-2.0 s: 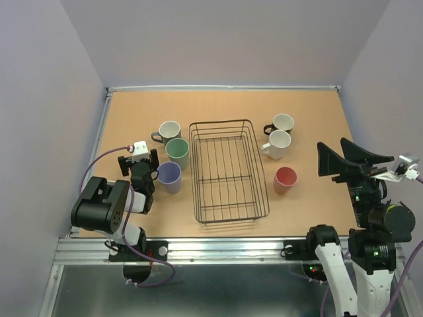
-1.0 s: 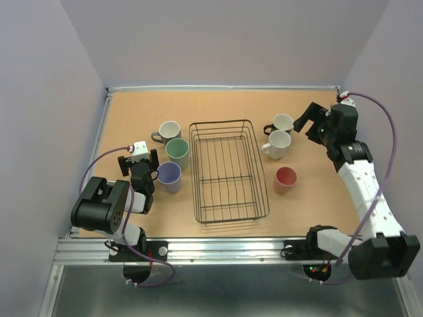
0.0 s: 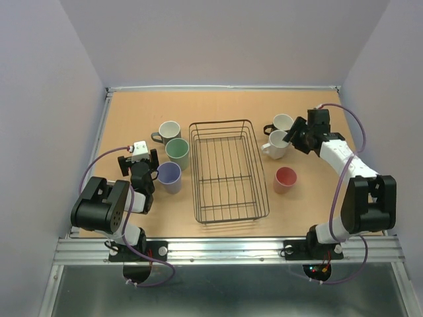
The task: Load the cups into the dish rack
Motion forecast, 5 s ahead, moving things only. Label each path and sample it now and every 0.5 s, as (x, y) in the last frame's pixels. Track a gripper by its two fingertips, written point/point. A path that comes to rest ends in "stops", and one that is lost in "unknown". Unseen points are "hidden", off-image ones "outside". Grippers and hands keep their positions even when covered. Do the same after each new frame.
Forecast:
white mug: (276, 145) (280, 140) (284, 136) (278, 141) (264, 161) (262, 163) (261, 163) (258, 158) (246, 156) (234, 154) (222, 155)
robot's left gripper: (127, 158)/(148, 154) (127, 158)/(148, 154) (127, 158)/(148, 154) (127, 158)/(148, 154) (127, 158)/(148, 154) (124, 154)/(145, 148) (88, 121)/(112, 108) (113, 108)/(134, 99) (182, 133)/(193, 135) (208, 149)/(209, 161) (210, 152)/(213, 163)
robot's right gripper: (285, 139)/(296, 146) (283, 148)/(285, 149) (289, 143)/(291, 144) (285, 135)/(286, 136) (268, 160)/(269, 160) (266, 161)/(266, 161) (266, 161)/(266, 161) (263, 156)/(263, 156) (239, 149)/(239, 148) (229, 146)/(229, 145) (221, 146)/(221, 146)

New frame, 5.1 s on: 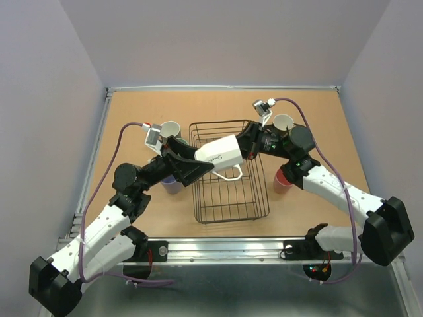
white mug: (219, 155) (215, 156) (214, 156) (215, 157) (216, 159) (215, 161) (213, 162) (209, 158) (211, 150) (208, 139) (209, 141)
robot's left gripper: (210, 152)/(213, 163) (209, 151)/(211, 163) (210, 151)/(210, 163) (210, 151)/(210, 162) (211, 156)/(214, 165) (207, 158)/(213, 165) (205, 160)/(212, 165) (196, 157)/(208, 159) (198, 145)/(215, 147) (196, 134)/(216, 136) (199, 136)/(218, 140)
robot's right gripper: (218, 147)/(218, 147) (213, 148)/(213, 148) (211, 148)/(211, 147) (211, 148)/(211, 147) (206, 155)/(208, 147) (207, 153)/(212, 146) (213, 155)/(222, 150) (226, 149)/(242, 147) (245, 146)/(263, 148) (250, 156)/(268, 158) (252, 160)/(270, 162)

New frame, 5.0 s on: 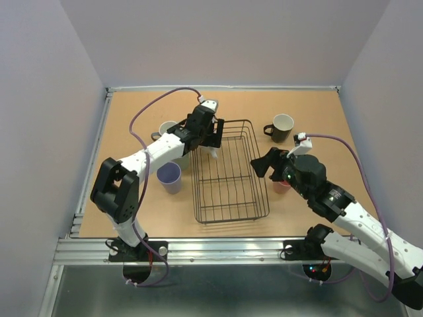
green cup: (178, 153) (178, 153) (178, 153) (178, 153) (178, 153) (178, 153) hidden hidden hidden hidden (179, 138)
robot's left gripper: (199, 136)/(218, 140) (199, 136)/(217, 140) (198, 135)/(217, 140) (196, 123)/(218, 127) (173, 138)/(191, 139) (179, 151)/(193, 152) (183, 152)/(190, 152) (180, 149)/(186, 149) (182, 153)/(185, 153) (180, 147)/(180, 147) (183, 140)/(183, 140)
robot's right gripper: (252, 161)/(270, 162) (253, 164)/(271, 165) (254, 165)/(272, 166) (255, 166)/(273, 167) (255, 168)/(273, 170) (258, 174)/(276, 176) (258, 175)/(276, 177) (258, 175)/(276, 177) (258, 176)/(276, 177) (258, 176)/(275, 177) (250, 178)/(254, 172)

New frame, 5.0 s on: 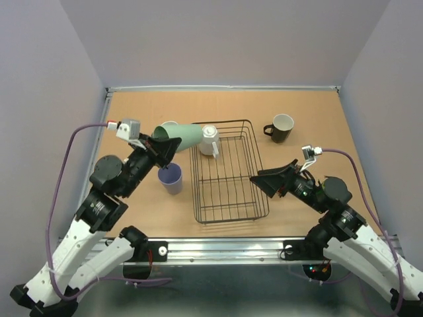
green cup: (178, 137) (198, 150) (213, 159) (228, 166) (241, 155) (253, 144) (242, 144) (241, 146) (237, 143) (234, 137) (232, 137)
robot's left gripper: (181, 137)/(181, 137) (202, 157)/(202, 157) (206, 162)/(206, 163) (215, 167)/(215, 167) (220, 166)/(220, 166) (199, 152)/(212, 159) (157, 155)/(179, 155) (153, 157)/(175, 157) (157, 158)/(179, 158) (159, 158)/(182, 159) (160, 157)/(183, 158)
robot's right gripper: (250, 179)/(256, 173) (242, 172)/(239, 166) (243, 166)/(238, 160) (243, 166)/(237, 160) (245, 163)/(241, 158) (258, 145)/(266, 143) (240, 133)/(257, 133) (232, 130)/(249, 128) (230, 133)/(246, 132) (229, 125)/(244, 126) (224, 123)/(244, 125)

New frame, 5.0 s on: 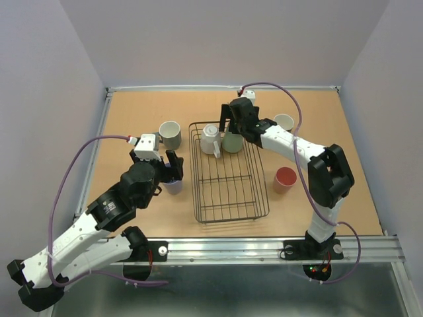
purple cup: (171, 178) (171, 178) (172, 178) (173, 178) (173, 178) (171, 166) (174, 152) (192, 155) (203, 159) (205, 159) (206, 160)
robot's left gripper: (160, 157)/(183, 158) (163, 158)/(185, 160) (173, 164)/(192, 167) (172, 167)/(187, 168) (179, 170)/(185, 171) (179, 168)/(180, 169) (167, 144)/(167, 144) (187, 158)/(188, 159) (191, 159)/(191, 159) (192, 160)/(192, 160) (194, 161)/(194, 162)
robot's right gripper: (224, 123)/(244, 125) (231, 117)/(253, 119) (258, 121)/(281, 125) (264, 140)/(285, 144) (264, 147)/(286, 150) (262, 152)/(283, 154) (235, 168)/(245, 168) (233, 169)/(229, 166) (227, 167)/(224, 166) (227, 165)/(222, 164) (224, 165)/(219, 166)

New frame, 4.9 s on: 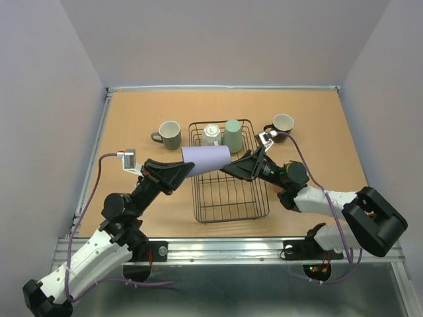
purple cup: (206, 160) (207, 163) (209, 166) (206, 164) (206, 160) (219, 147) (238, 152) (241, 151) (237, 152) (237, 156) (235, 157)
robot's left gripper: (194, 161)/(194, 161) (197, 166)/(197, 166) (196, 166)/(196, 166) (192, 164)/(192, 164) (192, 161)/(194, 162) (166, 159)/(182, 158) (161, 160)/(181, 162) (155, 161)/(175, 162) stops
robot's right gripper: (224, 165)/(219, 166) (223, 158)/(217, 159) (221, 158)/(216, 159) (216, 159)/(213, 161) (217, 154)/(214, 154) (226, 139)/(234, 138) (236, 142)/(253, 140) (235, 143)/(252, 140) (231, 143)/(248, 140) (231, 145)/(248, 143) (228, 143)/(250, 141)

